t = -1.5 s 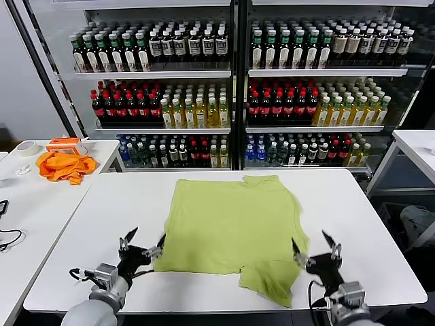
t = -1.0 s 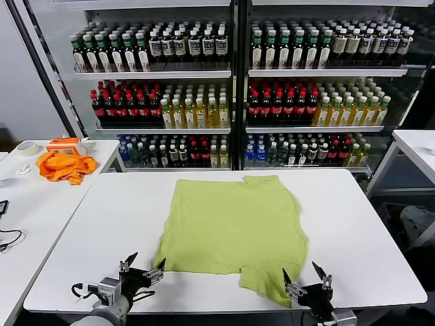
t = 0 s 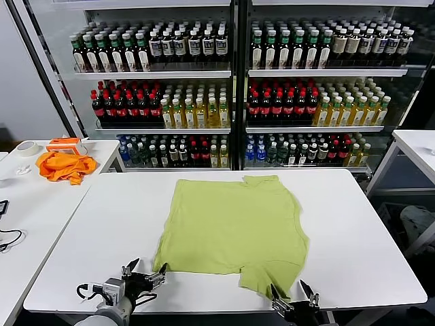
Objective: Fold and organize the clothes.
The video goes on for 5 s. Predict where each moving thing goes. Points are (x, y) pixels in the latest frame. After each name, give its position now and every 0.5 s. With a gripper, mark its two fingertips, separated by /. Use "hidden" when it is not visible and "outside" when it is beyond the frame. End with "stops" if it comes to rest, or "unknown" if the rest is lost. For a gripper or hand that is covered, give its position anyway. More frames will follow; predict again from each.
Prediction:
green T-shirt: (235, 231) (235, 231) (235, 232) (235, 234) (235, 247) (235, 240) (235, 236) (235, 232) stops
robot's left gripper: (141, 259)/(167, 263) (153, 263)/(168, 266) (160, 261)/(162, 261) (156, 261)/(158, 261) (152, 279)/(154, 280) (154, 262)/(156, 262) (160, 242)/(161, 243) (166, 232)/(167, 233) (165, 227)/(170, 228) (149, 222)/(168, 226) (149, 235)/(173, 240)
robot's right gripper: (299, 285)/(271, 288) (289, 287)/(278, 288) (286, 284)/(284, 284) (294, 287)/(292, 287) (293, 297)/(291, 297) (298, 275)/(296, 275) (296, 261)/(294, 261) (293, 255)/(291, 255) (295, 250)/(288, 250) (318, 251)/(295, 251) (323, 262)/(297, 263)

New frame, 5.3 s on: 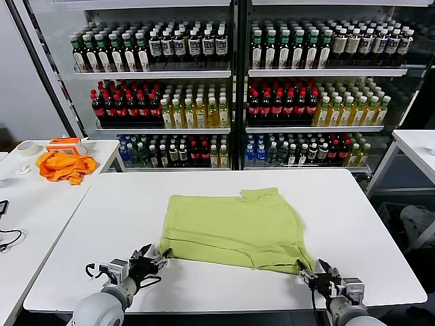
green T-shirt: (235, 230) (234, 231) (233, 242) (232, 253) stops
robot's left gripper: (153, 245)/(171, 249) (161, 253)/(165, 253) (162, 262)/(163, 262) (155, 275)/(156, 276) (145, 267)/(159, 271) (143, 237)/(169, 244) (148, 217)/(172, 223) (150, 212)/(173, 217) (149, 211)/(171, 215) (158, 215)/(169, 217) (165, 215)/(166, 216)
robot's right gripper: (314, 264)/(297, 264) (303, 265)/(301, 265) (305, 274)/(303, 275) (308, 285)/(305, 285) (316, 274)/(298, 277) (314, 230)/(286, 233) (294, 207)/(269, 207) (285, 203)/(262, 202) (281, 206)/(258, 205) (274, 206)/(263, 206) (269, 203)/(268, 203)

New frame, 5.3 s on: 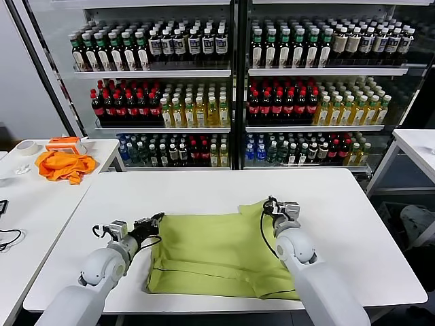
green T-shirt: (231, 254) (229, 259) (229, 264) (228, 268) (228, 268) (228, 268) (222, 267) (187, 259) (153, 252) (145, 250) (155, 252)
robot's left gripper: (163, 212)/(165, 212) (161, 219)/(162, 219) (164, 233)/(166, 233) (164, 240)/(166, 240) (152, 231)/(167, 234) (148, 248)/(173, 249) (160, 255)/(175, 255) (165, 252)/(167, 252) (107, 222)/(109, 222) (89, 213)/(92, 213) (130, 223)/(132, 223)
robot's right gripper: (273, 198)/(271, 198) (279, 218)/(277, 218) (284, 235)/(282, 236) (284, 247)/(282, 248) (300, 252)/(281, 253) (312, 258)/(283, 260) (312, 260)/(283, 261) (316, 258)/(287, 259) stops

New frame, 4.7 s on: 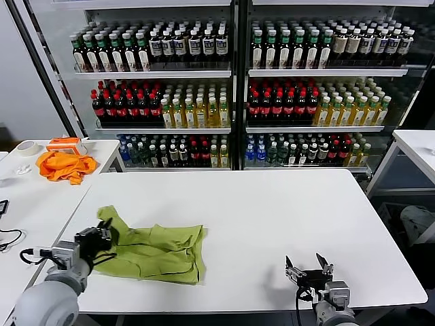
green T-shirt: (148, 251) (160, 253) (163, 253) (163, 253) (164, 254) (164, 254) (164, 254) (164, 254) (164, 254) (161, 252) (157, 250)
robot's left gripper: (111, 218)/(113, 218) (142, 225)/(144, 225) (165, 224)/(167, 224) (180, 227)/(182, 227) (171, 220)/(187, 220) (126, 227)/(153, 228) (117, 238)/(145, 237) (117, 247)/(145, 246) (123, 247)/(143, 246) (138, 250)/(141, 250) (131, 232)/(132, 232)

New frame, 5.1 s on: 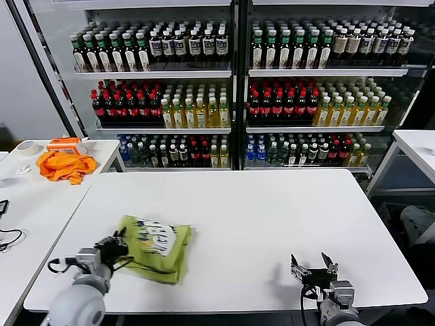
green T-shirt: (151, 249) (76, 230) (122, 244) (166, 244) (190, 245) (194, 247) (194, 247) (194, 247) (195, 247) (212, 248) (232, 249)
robot's left gripper: (124, 227)/(125, 227) (67, 198)/(69, 198) (154, 229)/(156, 229) (203, 230)/(205, 230) (216, 209)/(228, 212) (156, 190)/(184, 198) (142, 190)/(171, 198) (139, 193)/(168, 200) (138, 195)/(168, 202) (137, 198)/(166, 205) (142, 199)/(171, 206)
robot's right gripper: (320, 256)/(291, 257) (316, 256)/(287, 257) (322, 258)/(293, 259) (331, 254)/(301, 254) (340, 245)/(309, 245) (296, 241)/(269, 243) (252, 248)/(226, 250) (242, 260)/(218, 260) (234, 262)/(225, 262) (241, 255)/(239, 255) (280, 244)/(278, 244)

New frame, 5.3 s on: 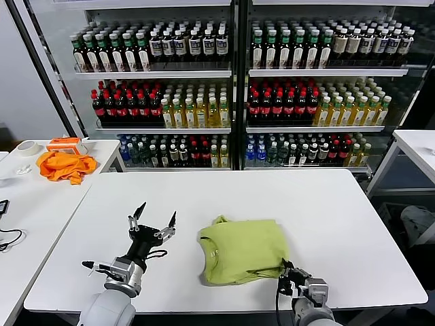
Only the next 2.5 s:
robot's left gripper: (146, 202)/(175, 210) (153, 201)/(182, 210) (156, 194)/(186, 203) (158, 194)/(187, 202) (153, 191)/(182, 199) (153, 187)/(181, 195)
robot's right gripper: (284, 260)/(282, 260) (310, 257)/(295, 257) (347, 222)/(316, 223) (353, 209)/(322, 212) (348, 202)/(318, 205) (343, 199)/(314, 204)

